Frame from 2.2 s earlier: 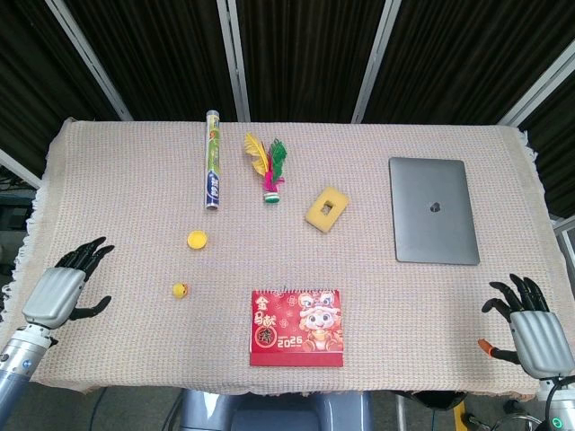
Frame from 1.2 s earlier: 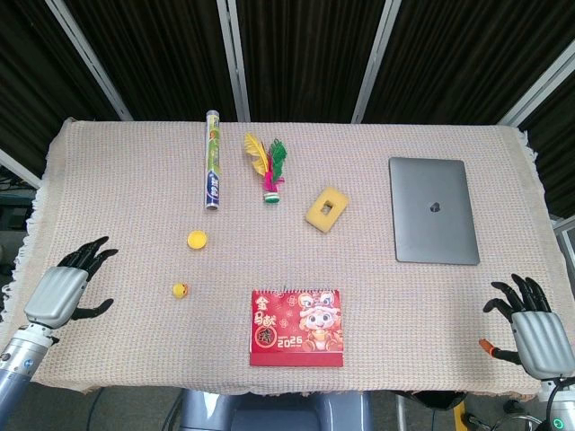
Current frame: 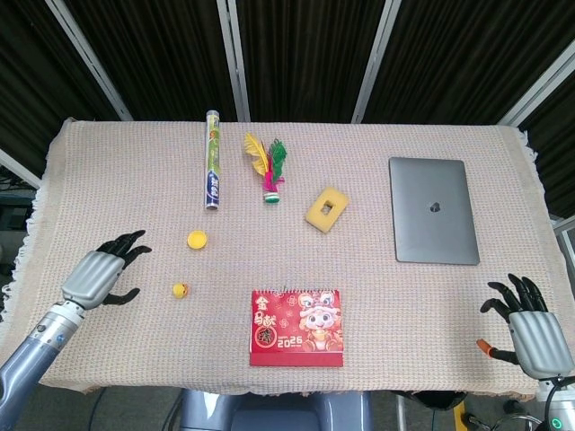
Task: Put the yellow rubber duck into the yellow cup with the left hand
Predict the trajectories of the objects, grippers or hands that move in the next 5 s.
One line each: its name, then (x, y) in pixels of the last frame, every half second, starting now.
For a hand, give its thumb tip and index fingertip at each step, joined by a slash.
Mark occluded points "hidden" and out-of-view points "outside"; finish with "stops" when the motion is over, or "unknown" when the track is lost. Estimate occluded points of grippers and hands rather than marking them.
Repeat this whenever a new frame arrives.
left hand: (138, 289)/(151, 250) (163, 296)/(176, 261) (174, 301)/(186, 270) (187, 303)/(197, 275) (184, 304)/(191, 282) (185, 303)/(190, 283) (180, 302)/(185, 284) (178, 303)/(183, 285) (176, 304)/(181, 287) stops

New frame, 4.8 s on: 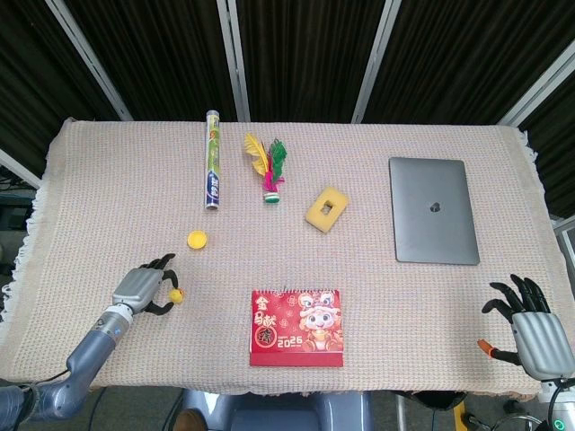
yellow rubber duck: (176, 295) (176, 295) (175, 292) (169, 277) (153, 262) (159, 253) (161, 241) (174, 235) (183, 237) (186, 239) (189, 239)
left hand: (172, 304)/(176, 287) (173, 301)/(177, 287) (172, 297)/(175, 284) (166, 284)/(169, 270) (150, 269)/(153, 254) (157, 259)/(160, 245) (159, 248)/(161, 234) (171, 242)/(173, 228) (180, 244)/(183, 230) (184, 245)/(186, 232) (186, 245)/(189, 232)

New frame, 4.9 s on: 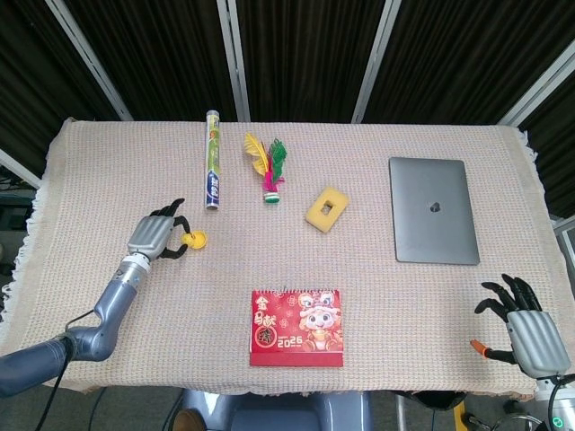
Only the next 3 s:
left hand: (186, 245)/(189, 232) (188, 244)/(190, 232) (193, 245)/(195, 232) (195, 244)/(197, 231) (193, 245)/(196, 230) (191, 251)/(193, 218) (187, 253)/(190, 202)

